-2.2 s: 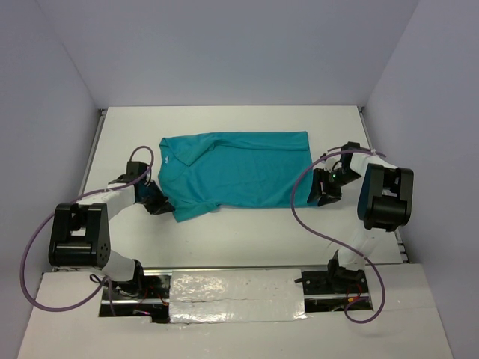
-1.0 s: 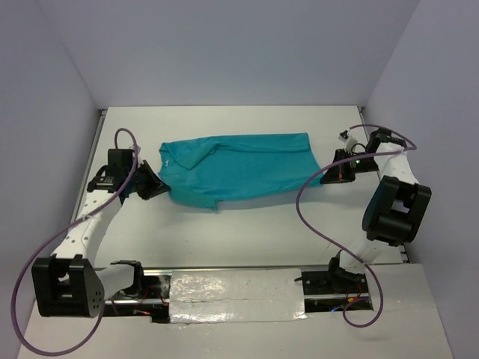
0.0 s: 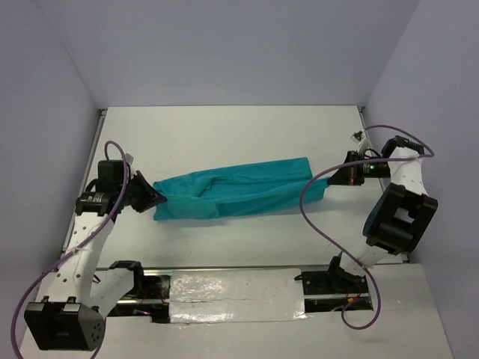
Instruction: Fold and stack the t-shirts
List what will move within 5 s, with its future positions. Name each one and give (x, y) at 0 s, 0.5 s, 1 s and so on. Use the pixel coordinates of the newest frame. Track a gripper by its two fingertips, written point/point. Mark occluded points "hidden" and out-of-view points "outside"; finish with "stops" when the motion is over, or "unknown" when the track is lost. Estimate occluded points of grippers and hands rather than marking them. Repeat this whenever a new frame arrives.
teal t-shirt: (241, 190) (240, 191) (239, 190) (237, 189) (236, 188) (236, 188) (236, 187) (236, 186) (234, 185) stops
robot's left gripper: (165, 198)/(165, 198) (167, 193)/(167, 193) (168, 186)/(168, 186) (162, 179)/(162, 179) (163, 177)/(163, 177) (164, 175)/(164, 175) (165, 176)/(165, 176) (165, 175)/(165, 175) (165, 175)/(165, 175) (164, 173)/(164, 173) (161, 171)/(167, 166)
robot's right gripper: (328, 182)/(328, 182) (319, 178)/(319, 178) (316, 174)/(316, 174) (314, 167)/(314, 167) (312, 166)/(312, 166) (313, 167)/(313, 167) (315, 162)/(315, 162) (315, 172)/(315, 172) (314, 163)/(314, 163) (309, 161)/(314, 164) (310, 150)/(316, 153)

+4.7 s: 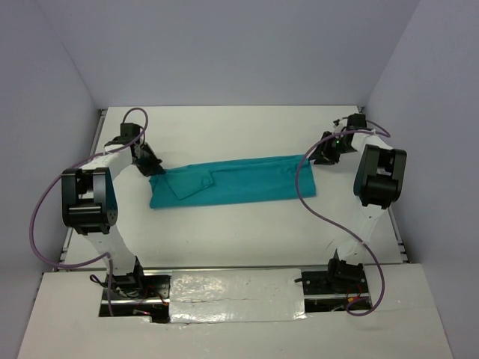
robot's left gripper: (163, 172)/(163, 172) (159, 166)/(169, 158) (159, 156)/(159, 156) (147, 194)/(164, 179) (147, 185)/(165, 175) (153, 184)/(168, 175) (157, 182)/(164, 178) (157, 183)/(166, 177) (151, 185)/(162, 176) (154, 183)/(167, 173) (163, 183)/(174, 175)
robot's right gripper: (309, 159)/(315, 163) (308, 150)/(315, 153) (301, 158)/(307, 157) (294, 168)/(299, 165) (294, 171)/(299, 168) stops

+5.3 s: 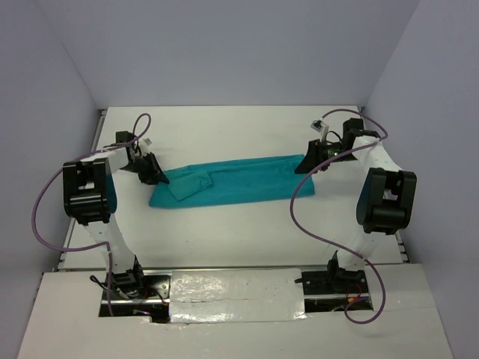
teal t-shirt: (232, 182) (233, 179) (239, 176) (254, 177) (260, 176) stops
robot's left gripper: (167, 183)/(168, 182) (173, 168)/(173, 168) (190, 161)/(190, 161) (218, 159)/(218, 159) (233, 162)/(233, 162) (235, 166)/(235, 166) (238, 166)/(238, 166) (239, 169)/(239, 169) (238, 170)/(247, 164) (246, 152)/(262, 137) (203, 152)/(203, 152)
robot's right gripper: (295, 172)/(300, 169) (296, 172)/(300, 170) (296, 173)/(301, 171) (295, 177)/(299, 175) (295, 179)/(299, 177) (295, 179)/(299, 177) (295, 181)/(299, 178) (295, 182)/(299, 180) (295, 183)/(299, 180) (295, 183)/(299, 181) (256, 180)/(257, 179)

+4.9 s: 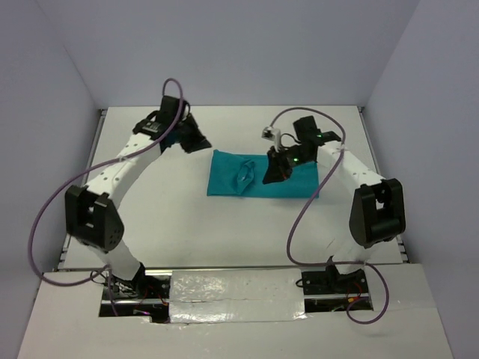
robot's left gripper: (211, 146)/(211, 146) (193, 183)/(193, 183) (192, 181)/(192, 181) (198, 179)/(198, 179) (213, 171)/(213, 171) (233, 172)/(233, 172) (231, 176)/(231, 176) (231, 177)/(232, 176) (224, 158)/(238, 154) (210, 187)/(224, 181) (208, 186)/(221, 180)
robot's right gripper: (263, 182)/(264, 181) (227, 183)/(228, 181) (238, 185)/(239, 184) (258, 187)/(259, 187) (245, 151)/(247, 150) (248, 168)/(249, 167) (260, 170)/(262, 169) (276, 164)/(281, 163) (314, 165)/(329, 164) (312, 175)/(326, 173) (310, 174)/(320, 173)

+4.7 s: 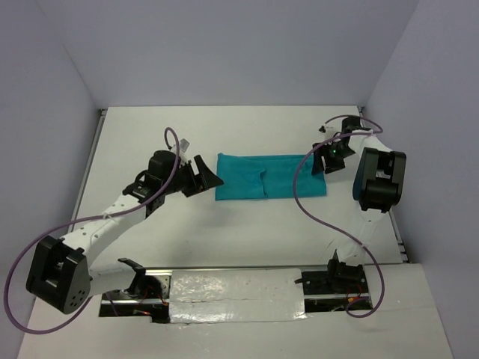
teal t-shirt: (270, 177) (269, 177) (265, 177) (260, 176) (252, 174) (238, 175) (231, 176) (229, 176) (225, 177) stops
robot's left gripper: (209, 187)/(222, 181) (207, 188)/(221, 182) (206, 190)/(220, 183) (202, 191)/(217, 185) (199, 185)/(213, 179) (202, 184)/(217, 178) (203, 187)/(217, 181) (193, 185)/(208, 179) (170, 192)/(186, 183) (164, 203)/(180, 192) (163, 203)/(180, 192)
robot's right gripper: (312, 174)/(325, 173) (310, 174)/(318, 174) (310, 175)/(311, 175) (304, 161)/(305, 162) (281, 157)/(281, 157) (250, 160)/(251, 160) (228, 162)/(228, 162) (217, 166)/(217, 166) (209, 168)/(210, 168) (200, 171)/(209, 171) (191, 170)/(201, 169)

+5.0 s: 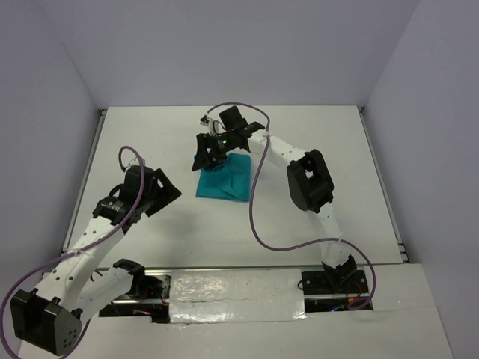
robot's left gripper: (163, 203)/(180, 192) (163, 202)/(180, 191) (165, 199)/(181, 188) (164, 200)/(180, 189) (164, 202)/(180, 191) (166, 200)/(182, 189) (198, 182)/(199, 182) (212, 189)/(212, 189) (208, 197)/(208, 197) (206, 202)/(206, 202) (206, 202)/(206, 202)
robot's right gripper: (192, 170)/(203, 169) (192, 162)/(200, 158) (213, 173)/(222, 165) (211, 184)/(216, 177) (207, 201)/(212, 192) (201, 204)/(206, 194) (215, 152)/(217, 149) (203, 165)/(204, 164) (198, 169)/(199, 169) (199, 164)/(200, 164) (203, 162)/(204, 162)

